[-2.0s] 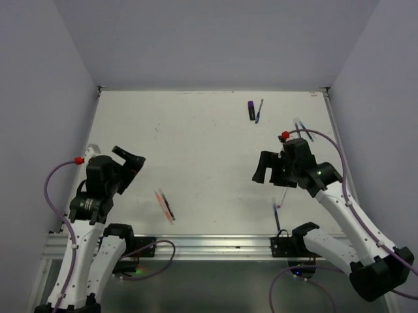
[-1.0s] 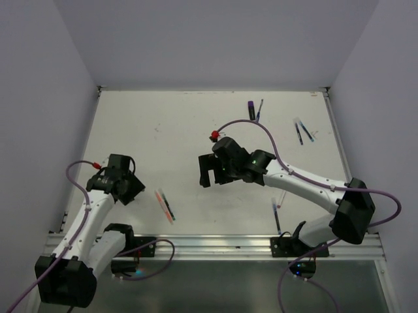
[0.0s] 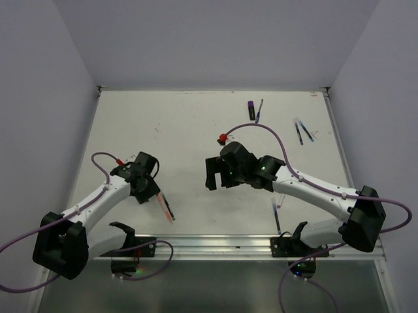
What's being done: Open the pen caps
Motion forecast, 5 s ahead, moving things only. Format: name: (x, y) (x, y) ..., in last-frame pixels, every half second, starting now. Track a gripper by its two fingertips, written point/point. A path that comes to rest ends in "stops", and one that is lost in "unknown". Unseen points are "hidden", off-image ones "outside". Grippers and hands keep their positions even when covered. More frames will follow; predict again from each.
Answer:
orange pen: (164, 207) (163, 208) (161, 208) (168, 195) (188, 184) (190, 182) (194, 170) (187, 160) (186, 157) (186, 155) (187, 148)
clear cap of orange pen: (172, 222) (171, 223) (167, 222) (174, 211) (190, 204) (192, 202) (192, 189) (185, 179) (186, 177) (185, 175) (181, 167)
robot's left gripper: (148, 199)/(156, 194) (151, 201)/(158, 197) (154, 200)/(154, 200) (167, 174)/(167, 174) (187, 169)/(187, 169) (183, 170)/(191, 169) (186, 182)/(189, 182) (190, 183)/(190, 183) (191, 180)/(191, 180) (190, 176)/(190, 176) (184, 169)/(184, 169)
robot's right gripper: (207, 184)/(228, 179) (209, 185)/(230, 180) (209, 184)/(231, 180) (196, 190)/(214, 185) (179, 186)/(188, 181) (184, 187)/(184, 187) (188, 172)/(189, 172) (181, 168)/(182, 168) (180, 164)/(180, 163) (179, 160)/(179, 160) (181, 151)/(181, 151)

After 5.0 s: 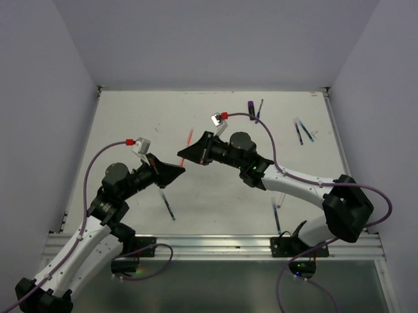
orange pen: (187, 147) (194, 123) (196, 127) (207, 154) stops
clear cap of orange pen: (181, 166) hidden hidden hidden hidden (148, 164) (146, 162) (144, 160) (144, 160) hidden hidden
robot's left gripper: (184, 169)/(184, 169) (191, 189)/(191, 189) (166, 156)/(166, 156) (144, 160)/(144, 160) (148, 164)/(148, 164) (147, 161)/(147, 161) (145, 159)/(146, 159) (140, 159)/(145, 158) (136, 162)/(149, 158) (137, 159)/(150, 154) (144, 174)/(155, 167)
robot's right gripper: (180, 151)/(181, 151) (190, 121)/(191, 121) (189, 129)/(191, 130) (207, 156)/(208, 156) (209, 156)/(210, 156) (207, 156)/(211, 155) (207, 156)/(211, 155) (206, 156)/(211, 155) (204, 156)/(213, 155) (206, 152)/(218, 149) (176, 204)/(186, 197)

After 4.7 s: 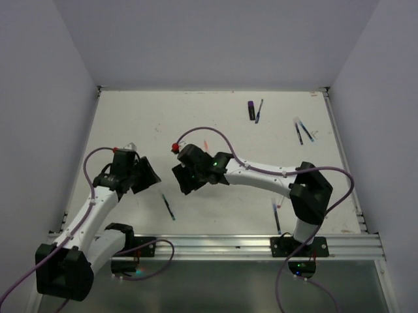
green pen: (168, 205) (168, 205) (168, 205) (168, 205) hidden (187, 192) (188, 191) (188, 190) (186, 192) (185, 194) (187, 200)
clear cap of green pen: (161, 192) hidden hidden hidden (181, 190) (180, 185) (180, 180) (180, 179) (179, 179) (179, 179) (177, 166)
robot's left gripper: (149, 185)/(159, 179) (140, 177)/(151, 168) (138, 181)/(149, 172) (135, 180)/(145, 171) (145, 177)/(154, 169) (175, 176)/(181, 173) (175, 177)/(181, 174) (175, 176)/(181, 174) (181, 174)/(181, 174) stops
robot's right gripper: (183, 189)/(193, 182) (171, 205)/(180, 198) (165, 208)/(173, 202) (170, 208)/(173, 206) (189, 209)/(189, 209) (189, 196)/(189, 196) (192, 195)/(192, 195) (190, 194)/(190, 193) (188, 195)/(188, 195) (182, 193)/(185, 191) (182, 191)/(183, 191)

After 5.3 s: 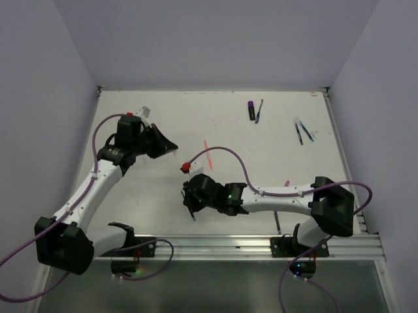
orange pen: (208, 154) (208, 154) (208, 154) (208, 154) (208, 154) (208, 154) (201, 157) (196, 157) (193, 158) (196, 157) (206, 154)
green pen: (188, 205) (215, 179) (214, 152) (209, 149) (211, 151) (211, 151) (219, 151) (225, 150) stops
clear cap of green pen: (174, 153) (165, 151) (161, 161) (161, 166) (162, 166) stops
robot's left gripper: (176, 147)/(176, 147) (166, 146)/(166, 146) (161, 157)/(162, 157) (163, 161)/(163, 161) (163, 161)/(163, 161) (163, 162)/(163, 162) stops
robot's right gripper: (185, 201)/(186, 201) (213, 175)/(214, 175) (214, 152)/(214, 152) (208, 146)/(209, 146) (210, 149)/(210, 149) (209, 148)/(212, 147) (209, 148)/(213, 147) (197, 155)/(200, 154) (186, 157)/(190, 156) (189, 160)/(193, 159) (198, 155)/(202, 154)

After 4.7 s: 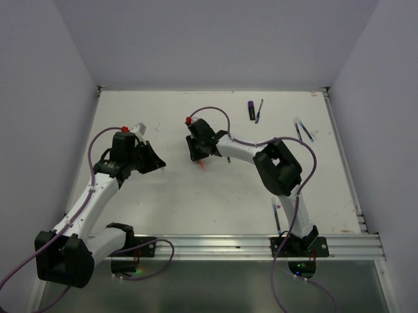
orange pen: (199, 156) (211, 153) (218, 150) (223, 148) stops
clear cap of green pen: (163, 169) (163, 170) (159, 164) (154, 161) (149, 159) (149, 158) (150, 158) (151, 158) hidden hidden hidden
robot's left gripper: (164, 164)/(164, 164) (164, 165)/(164, 165) (162, 163)/(162, 163) (153, 160)/(153, 160) (148, 156)/(148, 156) (148, 156)/(150, 156) (148, 157)/(151, 156) (145, 152)/(154, 150) (153, 122)/(165, 119) (200, 160)/(211, 160) (208, 158)/(218, 159)
robot's right gripper: (192, 158)/(196, 157) (201, 154)/(205, 153) (207, 151)/(211, 151) (207, 152)/(210, 151) (205, 152)/(209, 151) (205, 152)/(209, 151) (205, 152)/(208, 151) (205, 153)/(209, 152) (229, 139)/(241, 137) (268, 181)/(280, 184) (272, 199)/(283, 204)

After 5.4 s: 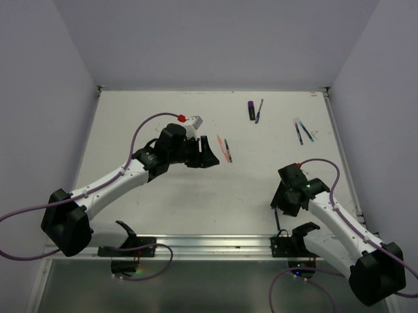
dark blue pen: (276, 217) (275, 217) (266, 210) (236, 185) (225, 185) (224, 185) (221, 185) (226, 183) (235, 171) (235, 149) (233, 149)
clear cap of dark blue pen: hidden hidden hidden (238, 170) hidden (222, 171) (220, 171) (210, 158) (197, 147) (188, 156) (187, 156)
robot's left gripper: (209, 161)/(219, 161) (209, 160)/(219, 161) (209, 162)/(219, 162) (216, 167)/(223, 167) (219, 171)/(227, 171) (224, 170)/(226, 170) (224, 169)/(225, 169) (214, 138)/(214, 138) (195, 149)/(195, 149) (189, 152)/(189, 152) (188, 153)/(188, 153)
robot's right gripper: (273, 207)/(283, 212) (270, 212)/(277, 215) (269, 211)/(269, 211) (232, 182)/(232, 182) (224, 181)/(224, 181) (222, 182)/(222, 182) (220, 181)/(220, 181) (221, 193)/(222, 193) (236, 161)/(237, 161) (233, 144)/(233, 144) (231, 144)/(232, 144)

